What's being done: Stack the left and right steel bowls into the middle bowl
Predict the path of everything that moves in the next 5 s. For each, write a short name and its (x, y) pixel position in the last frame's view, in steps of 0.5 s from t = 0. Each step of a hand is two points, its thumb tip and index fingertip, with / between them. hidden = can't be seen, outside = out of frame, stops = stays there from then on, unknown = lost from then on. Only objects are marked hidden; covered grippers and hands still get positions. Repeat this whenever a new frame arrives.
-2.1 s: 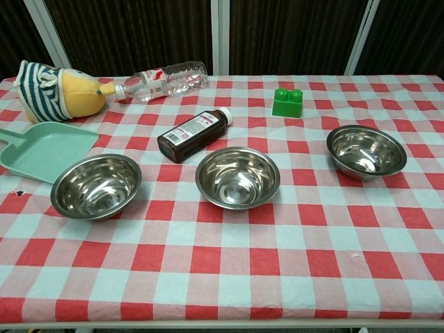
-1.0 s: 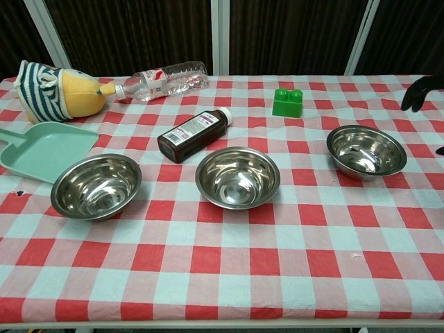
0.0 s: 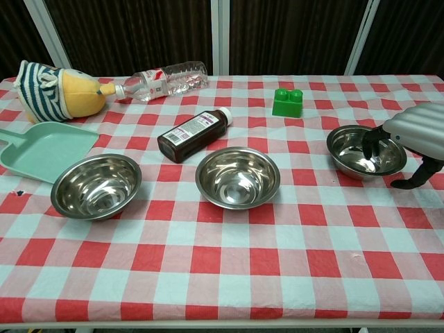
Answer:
steel bowl: (366, 153) (363, 151) (364, 149) (366, 140) (348, 122) (266, 130) (231, 169) (235, 175) stops
right robot hand: (392, 184)/(368, 157) (380, 175)/(366, 163) (376, 174)/(372, 167) (371, 164)/(367, 157) (351, 149)/(345, 140) (278, 158)/(272, 149) (269, 178)/(257, 166) (358, 134)/(305, 76) outside outside outside

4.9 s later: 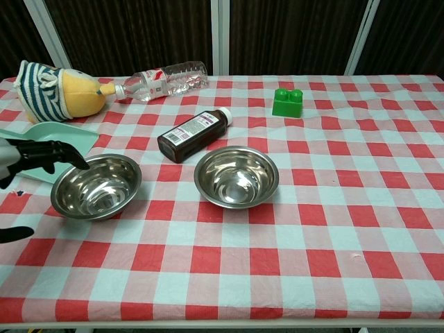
steel bowl: (96, 187) (96, 187) (94, 187) (98, 185) (102, 178) (134, 157) (196, 140) (230, 147) (235, 157) (237, 171) (237, 176)
left robot hand: (32, 231)/(87, 167) (49, 232)/(93, 187) (60, 232)/(94, 203) (72, 222)/(81, 210) (80, 214)/(77, 207) (110, 196)/(107, 187) (169, 178)/(166, 169) (201, 184)/(201, 175) (182, 167)/(189, 153) (122, 115)/(147, 89) outside

